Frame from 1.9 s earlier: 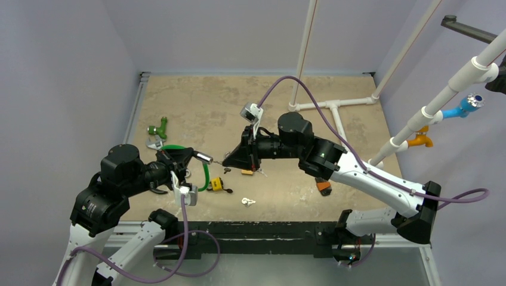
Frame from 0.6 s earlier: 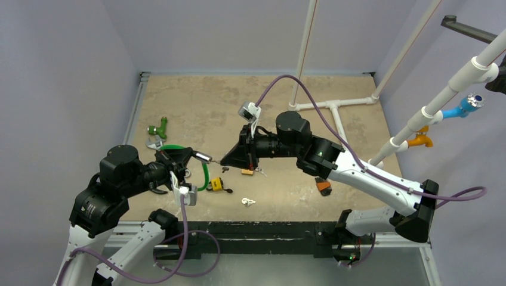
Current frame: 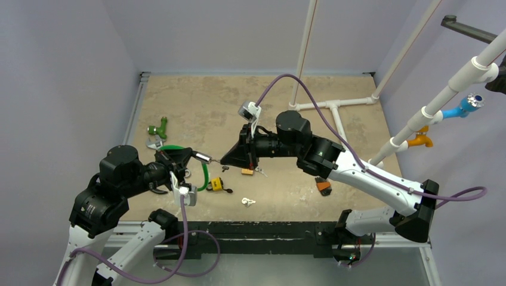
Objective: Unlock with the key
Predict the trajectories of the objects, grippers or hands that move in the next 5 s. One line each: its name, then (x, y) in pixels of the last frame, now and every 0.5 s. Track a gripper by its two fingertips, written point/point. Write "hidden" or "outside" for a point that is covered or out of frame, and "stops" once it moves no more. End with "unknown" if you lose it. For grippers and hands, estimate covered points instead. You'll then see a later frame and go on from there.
green cable lock: (183, 167) (182, 167) (180, 167) (174, 167) (175, 168) (176, 170) (193, 169) (195, 171) (210, 170) stops
silver keys on a ring: (222, 164) (222, 164) (219, 164) (213, 163) (210, 167) (210, 166) (219, 154) (219, 153) hidden hidden (226, 151)
robot's left gripper: (192, 150)/(192, 152) (192, 150)/(192, 152) (190, 150)/(190, 152) (185, 150)/(185, 152) (187, 154)/(187, 156) (187, 154)/(187, 156) (197, 146)/(198, 148) (198, 147)/(199, 149) (211, 147)/(212, 169) (214, 157)/(214, 161) (211, 158)/(211, 162)
robot's right gripper: (222, 160)/(222, 159) (222, 160)/(222, 159) (219, 160)/(219, 159) (211, 161)/(212, 160) (207, 164)/(208, 164) (205, 164)/(207, 162) (207, 160)/(216, 143) (207, 158)/(209, 153) (211, 157)/(213, 152) (216, 160)/(219, 151) (230, 149)/(234, 136)

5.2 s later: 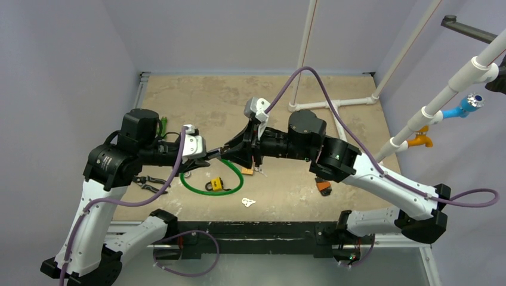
green cable lock: (211, 173) (212, 170) (214, 168) (213, 169) (210, 176) (207, 181) (203, 184) (207, 180) stops
silver keys on a ring: (226, 151) (227, 147) (229, 142) (230, 139) hidden hidden hidden (230, 153) stops
robot's left gripper: (210, 160)/(210, 163) (209, 160)/(209, 164) (210, 153)/(211, 156) (210, 155)/(211, 158) (209, 159)/(210, 163) (205, 164)/(206, 167) (203, 167)/(204, 170) (205, 162)/(206, 166) (209, 165)/(209, 169) stops
robot's right gripper: (222, 153)/(224, 145) (230, 147)/(233, 140) (234, 129)/(235, 129) (238, 125)/(238, 124) (229, 133)/(229, 132) (223, 138)/(224, 137) (217, 137)/(218, 136) (237, 135)/(249, 121) (235, 152)/(240, 137) (235, 151)/(236, 141) (229, 157)/(228, 147)

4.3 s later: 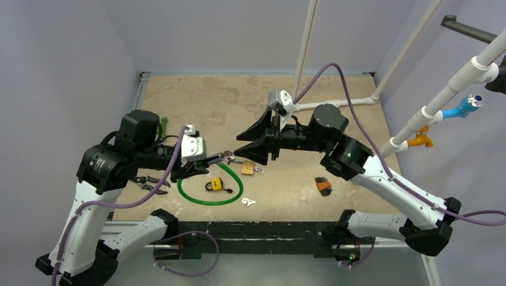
green cable lock: (210, 179) (210, 179) (210, 179) (210, 179) (210, 178) (210, 178) (209, 177) (204, 175) (202, 175) (188, 166) (185, 156)
silver keys on a ring: (230, 156) (230, 156) (229, 156) (229, 156) (228, 155) (228, 155) (228, 155) (226, 154) (225, 155) (221, 153) (219, 152)
robot's left gripper: (209, 166)/(209, 170) (208, 167)/(209, 170) (209, 166)/(209, 170) (209, 166)/(209, 170) (208, 165)/(209, 169) (208, 165)/(209, 169) (208, 164)/(208, 168) (204, 160)/(205, 164) (204, 160)/(205, 164) (193, 151)/(194, 155) (190, 143)/(191, 147)
robot's right gripper: (235, 151)/(236, 138) (232, 156)/(232, 146) (228, 157)/(227, 148) (227, 151)/(226, 146) (227, 152)/(227, 149) (227, 153)/(227, 146) (228, 149)/(227, 147) (226, 152)/(226, 149) (225, 152)/(225, 151) (218, 150)/(218, 150) (216, 148)/(216, 148)

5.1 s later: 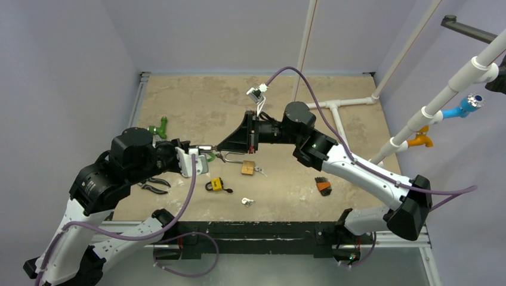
green cable lock: (186, 154) (188, 152) (190, 151) (198, 152) (211, 155) (216, 149) (218, 135) (225, 145) (226, 156) stops
silver keys on a ring: (219, 152) (223, 151) (227, 151) (227, 142) (223, 127) (223, 114) (219, 91) (226, 108) (228, 129) stops
robot's left gripper: (191, 142)/(191, 145) (191, 134)/(192, 137) (197, 131)/(198, 135) (196, 132)/(197, 136) (206, 134)/(207, 138) (205, 130)/(207, 134) (201, 108)/(204, 110) (211, 123)/(213, 124) (208, 133)/(218, 139) (198, 117)/(215, 128) (166, 124)/(189, 130)
robot's right gripper: (217, 148)/(217, 148) (219, 144)/(219, 144) (220, 138)/(221, 140) (252, 108)/(255, 105) (238, 161)/(239, 136) (228, 145)/(228, 143) (235, 138)/(236, 136) (244, 139)/(245, 139) (248, 147)/(253, 146) (245, 144)/(265, 140) (312, 111)/(336, 118)

